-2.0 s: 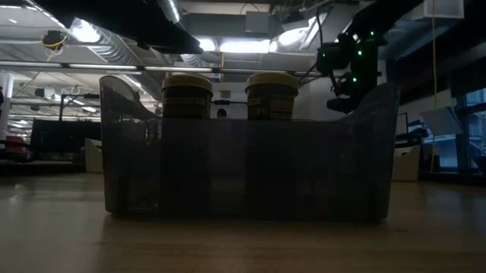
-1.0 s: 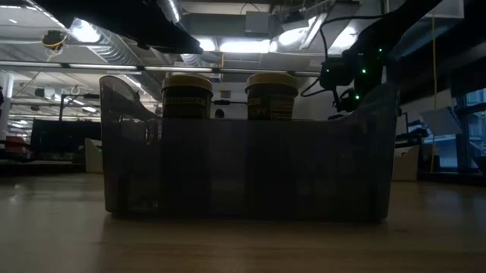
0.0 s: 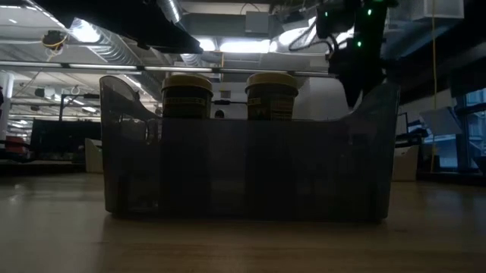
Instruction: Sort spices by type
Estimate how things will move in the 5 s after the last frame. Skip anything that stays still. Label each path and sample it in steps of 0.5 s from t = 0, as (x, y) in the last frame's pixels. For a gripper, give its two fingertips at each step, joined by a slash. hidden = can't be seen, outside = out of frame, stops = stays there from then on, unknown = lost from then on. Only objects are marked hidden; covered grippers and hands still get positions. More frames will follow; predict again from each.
robot's right gripper: (353, 103)/(368, 99) (357, 85)/(368, 87) (396, 61)/(404, 73) outside outside outside outside outside outside outside outside

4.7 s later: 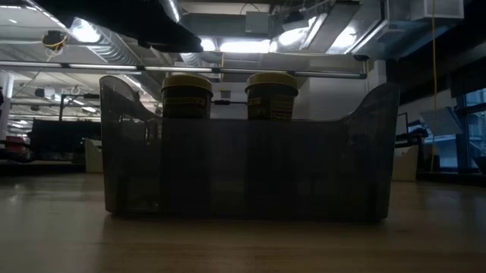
orange spice box: hidden hidden (358, 74) (332, 81) (304, 86) (298, 77) (295, 78) (288, 71) (274, 34) (266, 20) (264, 12)
robot's left gripper: (203, 47)/(201, 43) (205, 44)/(200, 38) (219, 54)/(217, 46) (256, 73)/(258, 65) (286, 93)/(288, 81) (285, 93)/(286, 86) (285, 92)/(284, 91) (281, 90)/(281, 90) (273, 35)/(272, 32) (269, 24)/(267, 21) (268, 11)/(267, 8)
robot's right gripper: outside outside (369, 73)/(369, 73) (305, 76)/(305, 76) (283, 79)/(283, 79) (278, 76)/(278, 76) (278, 75)/(278, 76) (319, 21)/(318, 41) (348, 53)/(348, 66) outside/(290, 3) outside/(272, 3)

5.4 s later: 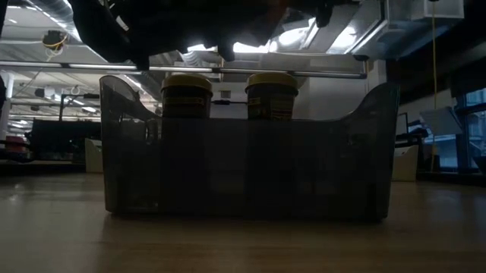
orange spice box: (261, 8) (260, 9) (261, 14) (261, 20) (259, 27) (259, 27) (256, 41) (243, 82) hidden hidden hidden
robot's left gripper: (268, 8)/(266, 5) (268, 10)/(267, 6) (269, 11)/(267, 5) (263, 16)/outside (263, 24)/(261, 11) (263, 8)/(263, 7) (263, 20)/(263, 20) (252, 33)/(252, 33) (229, 102)/(229, 102) (239, 129)/(239, 127) (231, 178)/(228, 182)
robot's right gripper: outside outside outside (267, 13)/(267, 13) (259, 16)/(259, 16) (258, 14)/(258, 14) (259, 14)/(263, 22) (292, 17)/(295, 30) (294, 75)/(297, 80) (295, 102)/(298, 101) (295, 102)/(298, 101)

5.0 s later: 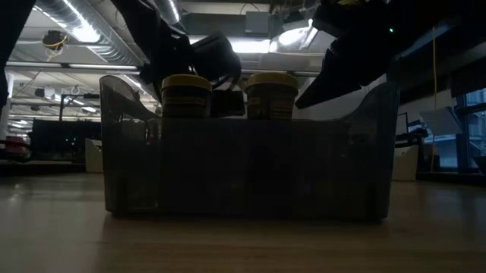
robot's left gripper: (231, 178)/(228, 182) (223, 189)/(221, 191) (220, 175)/(220, 175) (230, 97)/(230, 97) (228, 145)/(225, 147) (239, 179)/(232, 186) (233, 199)/(229, 202) (229, 177)/(229, 178) (232, 97)/(232, 97) (207, 78)/(207, 78) (182, 88)/(182, 88)

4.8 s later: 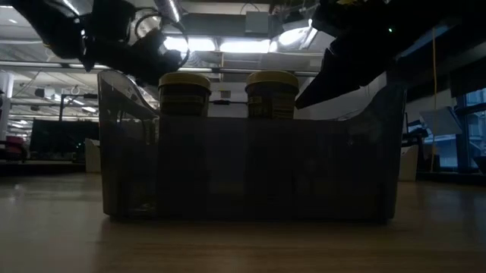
small dark spice bottle: hidden hidden hidden hidden hidden hidden (199, 92) (218, 106) (217, 121) hidden hidden
robot's left gripper: (190, 82)/(190, 82) (175, 105)/(175, 105) (168, 129)/(168, 129) (166, 135)/(168, 135) (164, 129)/(172, 128) (176, 107)/(183, 107) (203, 102)/(209, 102) (229, 116)/(235, 115) (235, 126)/(242, 126) (231, 134)/(239, 134) (239, 143)/(246, 143)

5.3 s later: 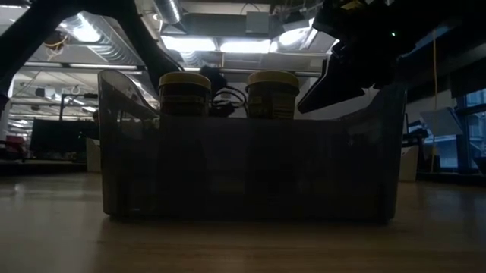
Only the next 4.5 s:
robot's left gripper: (233, 148)/(241, 148) (234, 151)/(238, 151) (237, 152)/(237, 152) (233, 116)/(233, 116) (195, 92)/(195, 92) (165, 108)/(165, 108) (156, 123)/(156, 123) (160, 140)/(160, 140) (163, 139)/(163, 139) (163, 138)/(164, 140)

